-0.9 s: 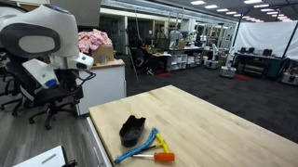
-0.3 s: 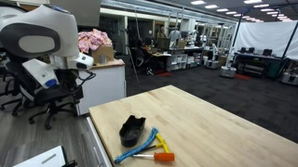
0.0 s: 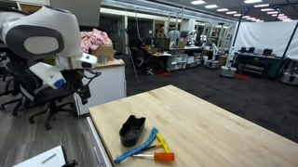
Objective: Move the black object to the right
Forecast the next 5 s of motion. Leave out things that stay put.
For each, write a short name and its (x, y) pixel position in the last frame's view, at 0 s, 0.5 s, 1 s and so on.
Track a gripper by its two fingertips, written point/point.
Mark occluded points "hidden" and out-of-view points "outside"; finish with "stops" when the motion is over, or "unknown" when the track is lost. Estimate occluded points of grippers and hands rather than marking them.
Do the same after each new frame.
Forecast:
black plastic container: (132, 131) (132, 131) (132, 131) (132, 131) (133, 132) (135, 132) (137, 126) (142, 115) (153, 122) (165, 145) (175, 162)
gripper: (86, 103)/(74, 94) (111, 108)/(96, 105) (128, 113)/(112, 112) (136, 119)/(121, 118) (140, 123)/(126, 122) (137, 126)/(131, 126) (134, 124)/(133, 123) (135, 108)/(134, 108) (151, 113)/(150, 113) (164, 136)/(164, 135) (175, 152)/(174, 151)

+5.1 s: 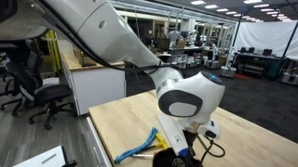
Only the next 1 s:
gripper: (177, 154)/(176, 154) (187, 164)/(186, 163) outside/(187, 158)

